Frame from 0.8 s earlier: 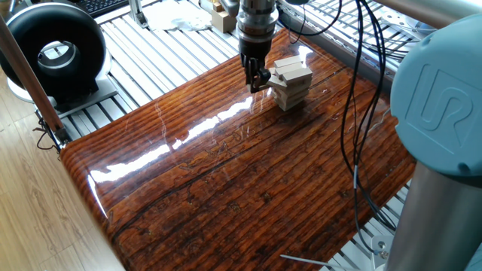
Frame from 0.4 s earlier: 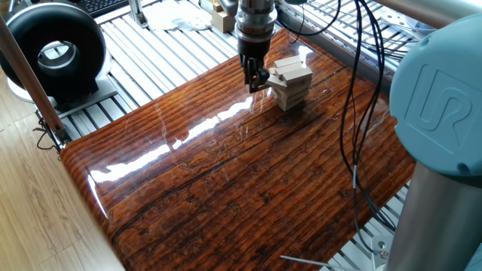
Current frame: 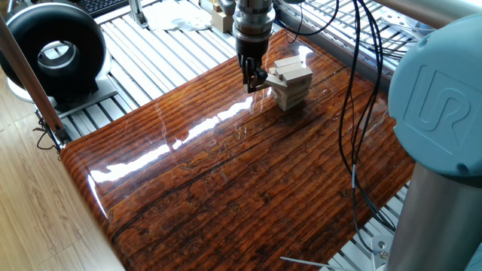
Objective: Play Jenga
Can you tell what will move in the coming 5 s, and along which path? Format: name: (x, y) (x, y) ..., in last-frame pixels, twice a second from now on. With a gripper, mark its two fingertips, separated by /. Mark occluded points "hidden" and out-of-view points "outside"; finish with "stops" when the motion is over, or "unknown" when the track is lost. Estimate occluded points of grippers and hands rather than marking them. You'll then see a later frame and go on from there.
wooden Jenga block: (261, 84) (258, 85) (254, 86) (251, 86) (248, 86) (246, 87) (243, 87) (242, 88) (241, 90) (239, 91) (238, 93)
wooden Jenga block: (276, 81) (275, 81) (274, 81) (274, 82) (273, 82) (273, 82) (275, 110) stops
gripper: (251, 91)/(247, 84) (248, 91)/(244, 85) (244, 91)/(241, 85) (241, 92)/(238, 85) (239, 92)/(235, 86) (236, 93)/(233, 86) (233, 93)/(230, 87) (233, 93)/(229, 87) (232, 93)/(229, 87) (230, 97)/(227, 90) (228, 99)/(225, 92)

